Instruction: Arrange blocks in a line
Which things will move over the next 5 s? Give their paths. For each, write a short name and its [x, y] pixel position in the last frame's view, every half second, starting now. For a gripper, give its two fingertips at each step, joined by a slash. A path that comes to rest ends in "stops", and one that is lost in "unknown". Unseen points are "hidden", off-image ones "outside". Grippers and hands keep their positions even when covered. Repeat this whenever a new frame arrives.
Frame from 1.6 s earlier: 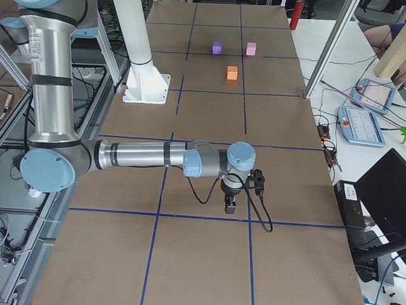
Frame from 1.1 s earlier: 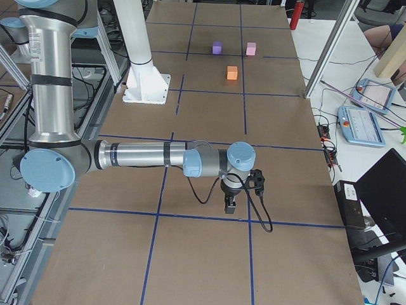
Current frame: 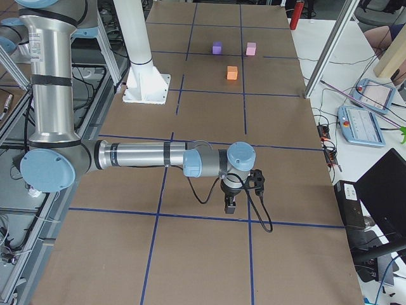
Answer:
robot's left gripper: outside [244, 10]/[241, 14] [239, 30]/[237, 34] [231, 47]/[229, 52] [229, 52]/[228, 57] [229, 59]/[228, 64] [232, 63]/[231, 70] [231, 65]/[231, 72] [228, 68]/[229, 76] [229, 70]/[230, 78] [229, 71]/[230, 77]

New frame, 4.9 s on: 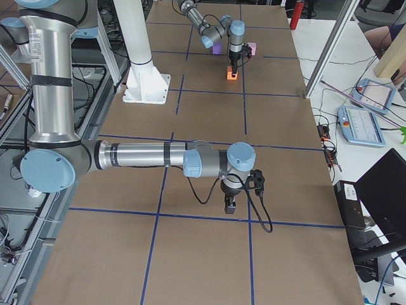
orange block: [232, 73] [235, 61] [238, 50] [238, 41] [237, 43] [236, 45] [235, 46] stops
robot's left gripper: [229, 71]/[230, 78] [232, 64]/[232, 68] [236, 49]/[236, 53] [235, 41]/[235, 45] [232, 42]/[232, 46] [233, 45]/[232, 48] [232, 45]/[232, 49] [231, 46]/[232, 49] stops

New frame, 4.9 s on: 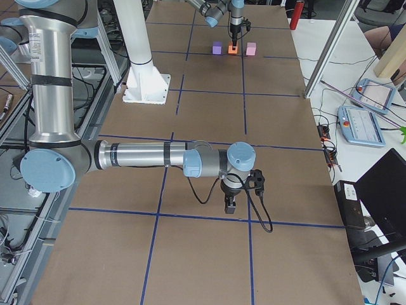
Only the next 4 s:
robot's left gripper: [230, 47]/[230, 51] [231, 44]/[230, 50] [233, 32]/[233, 38] [237, 21]/[236, 27] [239, 4]/[236, 9] outside outside stops

